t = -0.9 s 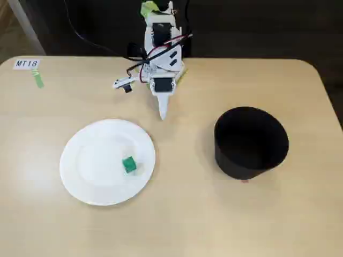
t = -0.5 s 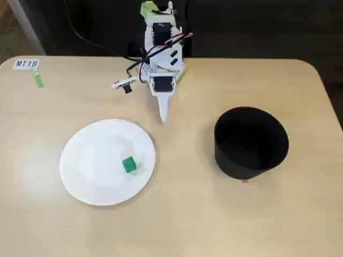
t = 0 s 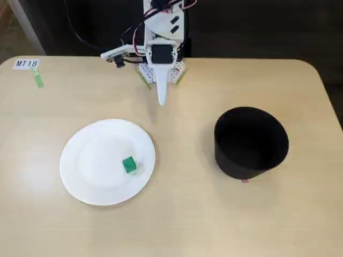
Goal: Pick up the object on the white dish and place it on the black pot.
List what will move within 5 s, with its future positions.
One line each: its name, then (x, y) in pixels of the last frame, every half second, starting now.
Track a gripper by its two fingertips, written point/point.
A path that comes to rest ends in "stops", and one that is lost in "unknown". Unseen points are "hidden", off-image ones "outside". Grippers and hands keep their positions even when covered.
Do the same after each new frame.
small green cube: (129, 164) (129, 164) (129, 164) (129, 164) (129, 164) (129, 164) (129, 164) (141, 156) (194, 134) (281, 111) (257, 129)
gripper: (161, 104)/(161, 104) (157, 109)/(157, 109) (135, 125)/(135, 125) (129, 142)/(129, 142) (124, 152)/(131, 166) (129, 159)/(136, 174) (124, 161)/(128, 173) (127, 160)/(130, 166) (207, 132)/(214, 130) (276, 119)/(285, 116) (254, 133)/(263, 133)

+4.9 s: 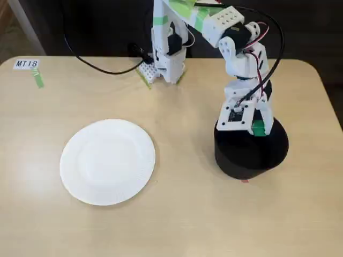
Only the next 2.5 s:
small green cube: (259, 128) (252, 131) (246, 139) stops
gripper: (256, 133)/(264, 132) (246, 134)/(264, 135) (246, 123)/(248, 123) (170, 79)/(170, 79) (162, 96)/(162, 96) (164, 107)/(164, 107)

